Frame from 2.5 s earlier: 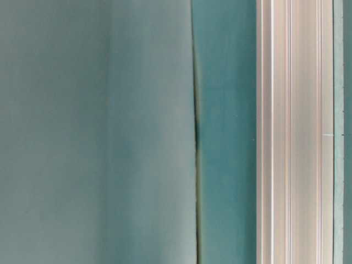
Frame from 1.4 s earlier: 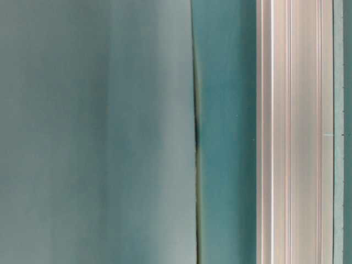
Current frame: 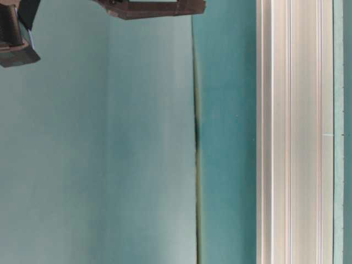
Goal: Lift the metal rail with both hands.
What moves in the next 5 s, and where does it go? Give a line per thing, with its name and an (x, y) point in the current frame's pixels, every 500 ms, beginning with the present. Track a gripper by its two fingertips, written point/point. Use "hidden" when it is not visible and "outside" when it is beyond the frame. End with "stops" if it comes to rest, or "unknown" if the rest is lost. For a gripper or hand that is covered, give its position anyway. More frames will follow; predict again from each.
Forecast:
silver metal rail: (295, 134) (295, 134) (295, 134) (295, 134) (295, 134) (294, 134) (261, 134) (165, 140) (95, 145) hidden hidden
left gripper: outside (230, 258)/(232, 263) (262, 254)/(276, 263) (290, 255)/(301, 263) (294, 258)/(305, 263) (296, 263)/(307, 263) (294, 263)/(305, 263) outside outside outside outside
right gripper: (205, 7)/(209, 0) (237, 11)/(243, 0) (270, 12)/(285, 0) (293, 6)/(304, 0) (296, 5)/(307, 0) (296, 4)/(308, 0) (261, 6)/(274, 0) (163, 9)/(178, 0) (99, 9)/(115, 0) outside outside

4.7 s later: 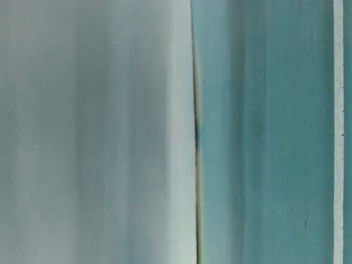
silver metal rail: hidden hidden hidden (85, 140) (150, 138) (216, 136) (281, 134) (287, 134) (293, 134) (295, 133) (295, 133)
left gripper: outside outside outside outside outside outside (282, 259)/(300, 263) (288, 259)/(306, 263) (295, 259)/(312, 263) (297, 257)/(317, 263) (297, 257)/(319, 263)
right gripper: outside outside outside (83, 5)/(99, 0) (149, 6)/(165, 0) (216, 6)/(231, 0) (282, 7)/(297, 0) (288, 7)/(302, 0) (294, 8)/(307, 0) stops

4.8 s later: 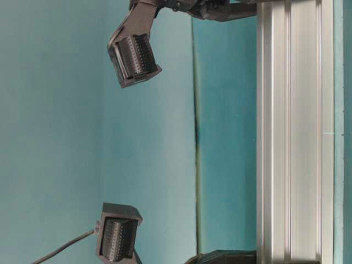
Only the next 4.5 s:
left gripper: (297, 257)/(319, 263) (297, 257)/(318, 263) (261, 254)/(282, 263) (226, 250)/(246, 263) (205, 248)/(225, 263) outside outside outside outside outside
right gripper: (296, 6)/(309, 0) (296, 6)/(309, 0) (263, 10)/(279, 1) (231, 14)/(250, 3) (212, 16)/(233, 3) outside outside outside outside outside

